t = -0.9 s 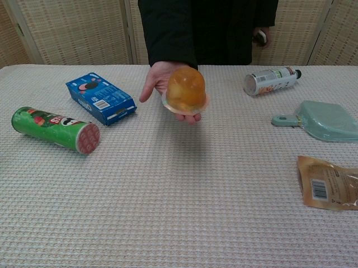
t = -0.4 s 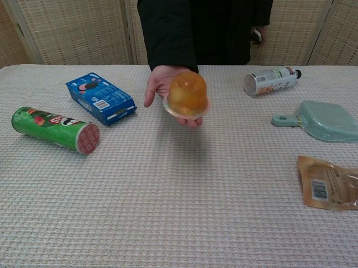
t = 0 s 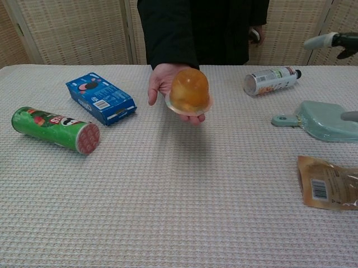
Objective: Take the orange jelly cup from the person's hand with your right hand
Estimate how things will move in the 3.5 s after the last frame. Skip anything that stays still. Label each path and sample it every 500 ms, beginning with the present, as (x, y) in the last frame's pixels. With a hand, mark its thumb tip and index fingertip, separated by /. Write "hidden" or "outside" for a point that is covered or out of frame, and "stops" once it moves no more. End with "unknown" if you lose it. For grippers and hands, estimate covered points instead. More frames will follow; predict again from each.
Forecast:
orange jelly cup: (190, 92) (193, 93) (190, 93) (198, 80) (257, 81) (278, 105) (268, 125) (265, 129)
five-fingered robot hand: (342, 116)/(304, 45) (235, 113)/(198, 55) (198, 111)/(171, 77) (200, 94)/(179, 69) (258, 94)/(238, 70) (279, 117)/(259, 91) (312, 111)/(288, 74) outside
human hand on the left: (152, 104)/(185, 121) (154, 105)/(189, 122) (148, 105)/(187, 122) (143, 101)/(186, 120) (139, 98)/(182, 115) (140, 98)/(184, 115) (141, 98)/(185, 116) (139, 95)/(183, 111)

